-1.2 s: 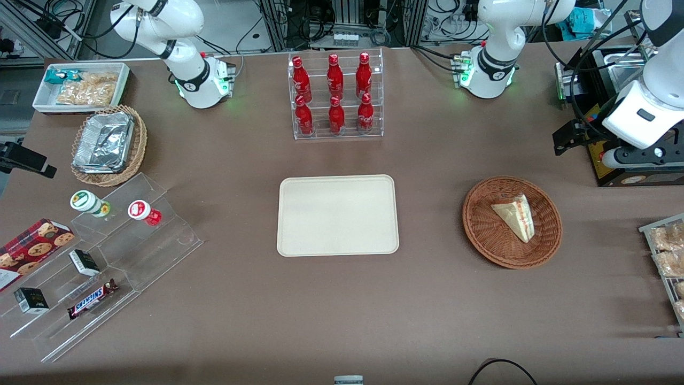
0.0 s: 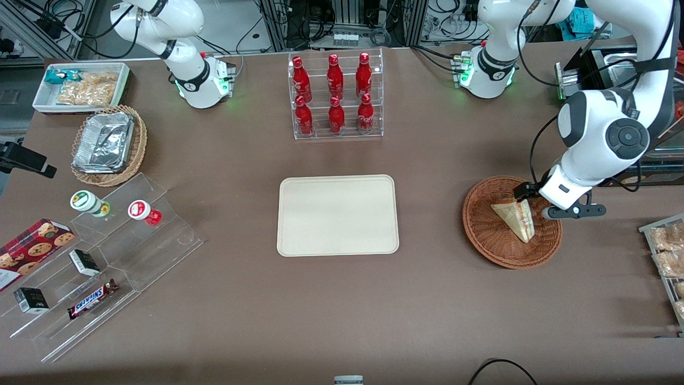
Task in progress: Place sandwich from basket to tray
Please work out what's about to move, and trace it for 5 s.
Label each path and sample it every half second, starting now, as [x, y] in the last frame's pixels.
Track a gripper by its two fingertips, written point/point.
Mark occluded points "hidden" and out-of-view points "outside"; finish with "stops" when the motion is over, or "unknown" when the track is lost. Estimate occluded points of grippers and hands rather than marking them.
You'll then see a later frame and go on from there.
wrapped triangular sandwich: [515, 217] [515, 217] [516, 218] [496, 219] [451, 221] [405, 221] [357, 219] [340, 220] stops
gripper: [520, 199]/[552, 197] [518, 213]/[541, 197] [511, 219]/[525, 203] [514, 207]/[517, 203] [465, 203]/[470, 202] [388, 207]/[393, 206] [350, 208]/[354, 208] [339, 212]/[344, 211] [326, 215]/[352, 211] [348, 207]/[377, 198] [406, 211]/[437, 203]

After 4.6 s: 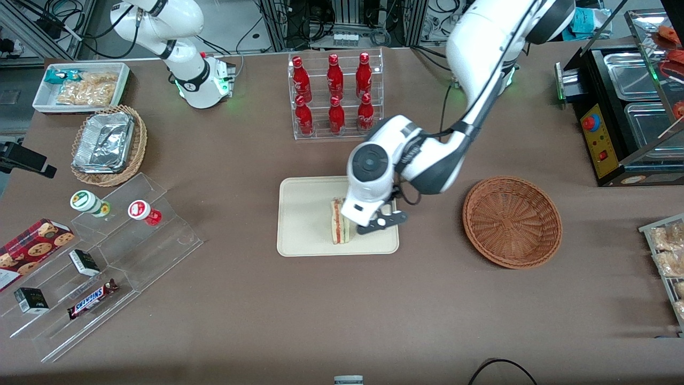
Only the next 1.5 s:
gripper: [358, 210]/[388, 201] [417, 209]/[449, 201] [469, 178]/[504, 173] [517, 154]/[556, 156]

